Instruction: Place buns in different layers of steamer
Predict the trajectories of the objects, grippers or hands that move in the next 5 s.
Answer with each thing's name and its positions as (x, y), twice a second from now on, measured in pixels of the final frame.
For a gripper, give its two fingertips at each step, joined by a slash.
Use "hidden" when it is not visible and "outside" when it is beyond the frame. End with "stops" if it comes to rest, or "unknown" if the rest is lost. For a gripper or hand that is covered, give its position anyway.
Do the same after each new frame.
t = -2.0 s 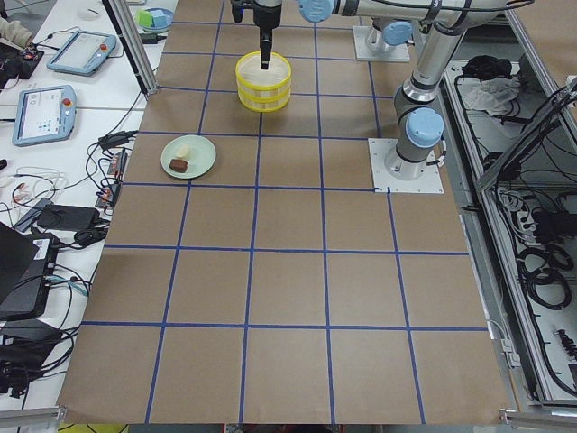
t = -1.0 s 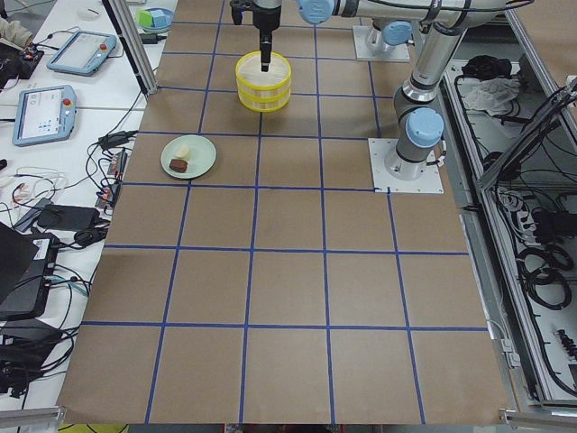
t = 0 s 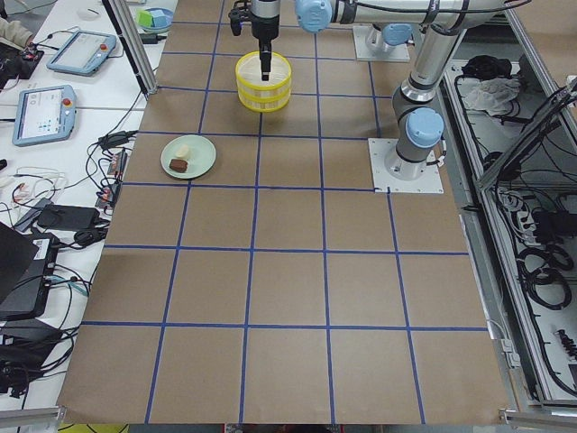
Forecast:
yellow steamer layer with white liner: (263, 74) (263, 74) (263, 74) (263, 74) (263, 74) (263, 74) (263, 74) (263, 74) (263, 74) (263, 73) (266, 56)
robot's left gripper: (265, 82)/(263, 65) (261, 81)/(260, 64) (239, 90)/(240, 73) (209, 109)/(211, 92) (193, 138)/(196, 119) (182, 149)/(184, 130) (184, 153)/(181, 133) (184, 154)/(178, 134) (186, 157)/(178, 137) (187, 160)/(179, 140) (185, 157)/(181, 147)
robot's right gripper: outside outside outside outside outside outside (265, 23)/(264, 10) (260, 43)/(262, 29) (264, 58)/(265, 46) (265, 61)/(265, 56) (264, 51)/(265, 50)

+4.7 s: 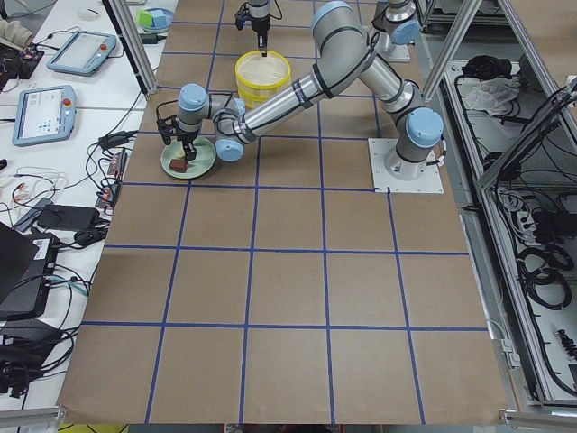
white bun: (182, 151) (180, 142) (178, 134) (192, 102) hidden hidden hidden (278, 78) (278, 78) hidden hidden
yellow steamer layer with white liner: (262, 73) (268, 47) (273, 21) (284, 0) (285, 0) (286, 0) (287, 0) (286, 0) (280, 2) (260, 29) (259, 47)
robot's left gripper: (187, 160)/(180, 141) (183, 153)/(181, 148) (181, 135)/(180, 132) (192, 106)/(191, 104) (217, 80)/(216, 78) (242, 77)/(242, 76) (257, 77)/(255, 72) (264, 78)/(256, 62) (251, 98)/(245, 81) (231, 127)/(231, 109) (209, 153)/(215, 135)
robot's right gripper: (264, 58)/(265, 57) (267, 39)/(267, 38) outside outside outside outside outside outside outside (264, 12)/(264, 11) (261, 41)/(261, 40)

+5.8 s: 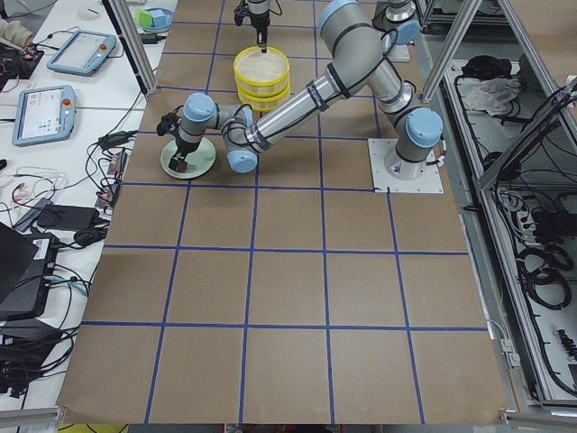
brown bun: (179, 165) (179, 165) (179, 165) (179, 165) (179, 165) (182, 158) (200, 123) (217, 89) (234, 56) (246, 58) (258, 60)
robot's left gripper: (176, 169)/(189, 152) (172, 174)/(184, 158) (173, 175)/(185, 159) (173, 172)/(184, 156) (176, 168)/(181, 162) (175, 155)/(177, 152) (176, 111)/(177, 109) (201, 72)/(201, 70) (235, 59)/(236, 57) (253, 66)/(255, 60) (259, 73)/(265, 56)
robot's right gripper: (264, 54)/(264, 52) (266, 57)/(266, 56) (267, 59)/(267, 58) (267, 59)/(267, 56) (265, 42)/(267, 30) (269, 2)/outside outside outside outside stops

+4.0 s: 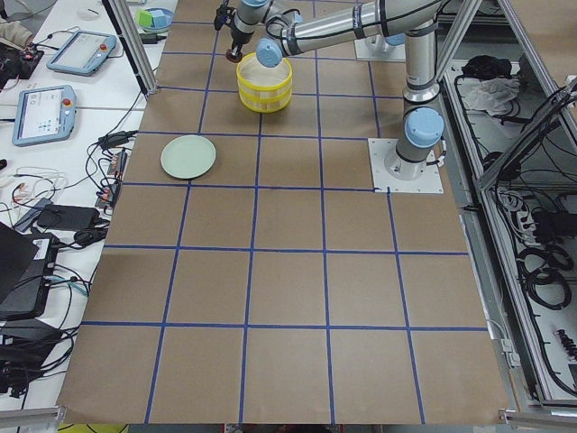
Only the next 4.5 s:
brown bun: (234, 56) (245, 58) (257, 59) (269, 61) stops
robot's left gripper: (234, 59)/(234, 57) (253, 65)/(255, 60) (259, 73)/(264, 56) (258, 72)/(262, 55) (252, 71)/(256, 54) (262, 76)/(262, 58) (267, 78)/(267, 60) (268, 75)/(268, 58) stops

